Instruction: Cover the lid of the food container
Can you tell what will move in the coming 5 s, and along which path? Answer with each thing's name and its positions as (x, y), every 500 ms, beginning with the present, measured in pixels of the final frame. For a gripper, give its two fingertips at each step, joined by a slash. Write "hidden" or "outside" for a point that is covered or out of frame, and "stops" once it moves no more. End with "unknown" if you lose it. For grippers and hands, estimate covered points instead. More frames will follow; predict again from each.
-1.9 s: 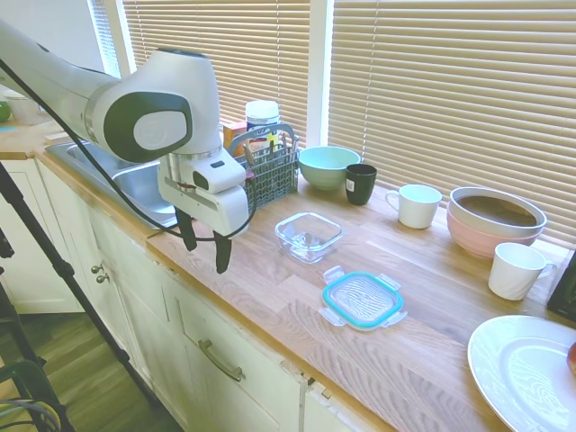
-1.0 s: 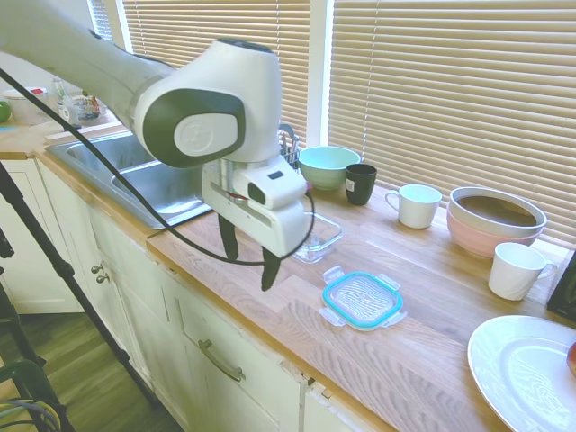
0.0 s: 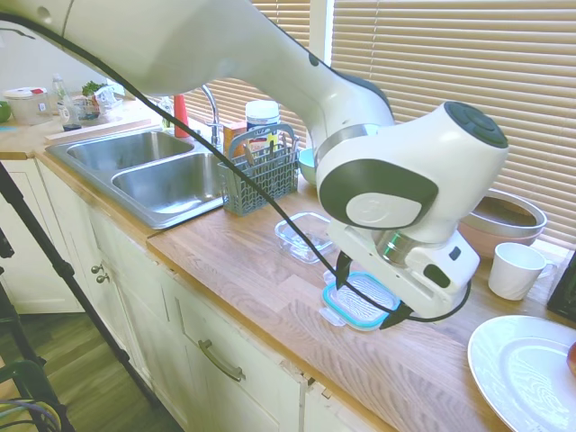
clear lid with teal rim: (363, 300) (363, 300) (361, 299) (360, 298) (359, 298) (355, 296) (352, 299) (346, 288) (341, 263) (337, 222) (342, 208)
gripper: (382, 318)/(345, 285) (400, 330)/(364, 295) (400, 318)/(365, 286) (400, 318)/(366, 285) (398, 319)/(374, 295) (393, 319)/(381, 306) (386, 312)/(386, 311) (377, 287)/(377, 287) (362, 233)/(362, 233) (347, 186)/(347, 186) (351, 170)/(351, 170)

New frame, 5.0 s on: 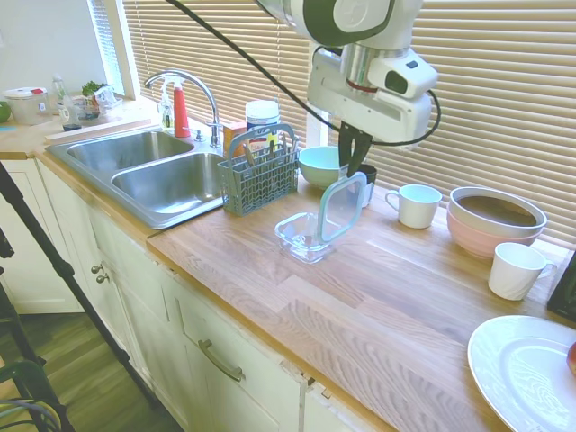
clear lid with teal rim: (342, 208) (340, 213) (336, 216) (328, 212) (321, 215) (318, 218) (316, 227) (315, 232) (318, 231) stops
clear glass food container: (308, 238) (308, 238) (308, 238) (308, 238) (310, 238) (312, 239) (314, 239) (314, 240) (317, 240) stops
gripper: (351, 170)/(351, 170) (350, 176)/(350, 176) (345, 179)/(345, 179) (331, 172)/(331, 172) (314, 177)/(314, 177) (305, 184)/(305, 184) (295, 203)/(295, 203) (293, 211)/(293, 211) (295, 211)/(295, 211) stops

